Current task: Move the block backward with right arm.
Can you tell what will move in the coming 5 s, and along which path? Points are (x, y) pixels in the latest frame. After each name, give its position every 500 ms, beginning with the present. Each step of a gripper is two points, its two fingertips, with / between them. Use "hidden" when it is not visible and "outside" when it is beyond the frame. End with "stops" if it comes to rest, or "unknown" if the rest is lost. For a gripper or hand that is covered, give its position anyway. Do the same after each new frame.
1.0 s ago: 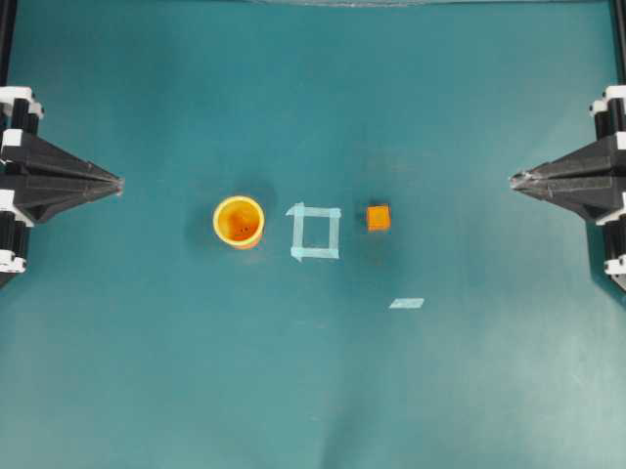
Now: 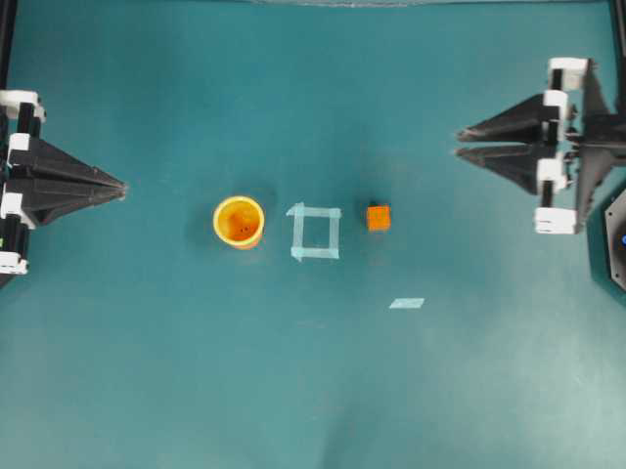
orange block: (379, 218) (379, 218) (379, 218) (379, 218) (379, 218) (384, 190) (370, 169) (384, 74) hidden hidden hidden
robot's right gripper: (458, 169)/(463, 119) (403, 196)/(410, 134) (377, 227)/(379, 167) (370, 248)/(371, 190) (368, 236)/(370, 194) (373, 211)/(376, 163) (357, 192)/(361, 140) (367, 94)/(383, 47) outside outside outside

